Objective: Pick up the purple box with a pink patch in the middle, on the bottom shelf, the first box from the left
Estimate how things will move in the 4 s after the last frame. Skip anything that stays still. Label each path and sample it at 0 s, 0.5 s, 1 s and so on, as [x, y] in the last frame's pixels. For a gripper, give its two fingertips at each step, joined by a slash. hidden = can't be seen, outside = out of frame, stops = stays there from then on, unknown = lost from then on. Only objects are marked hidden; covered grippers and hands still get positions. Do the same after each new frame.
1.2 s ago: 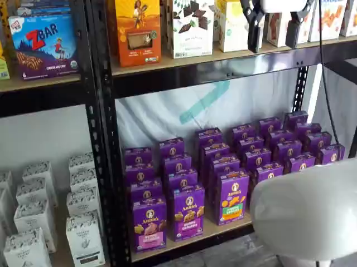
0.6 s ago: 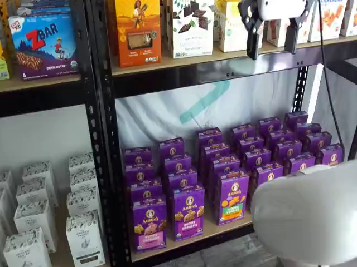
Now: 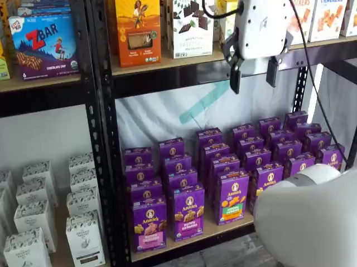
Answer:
white gripper with black fingers: [237, 93]/[273, 87] [220, 127]/[255, 121] [207, 156]/[240, 150] [194, 184]/[224, 179] [184, 207]/[213, 201] [176, 219]/[205, 212] [171, 227]/[199, 220] [161, 227]/[189, 220] [155, 226]/[182, 220]

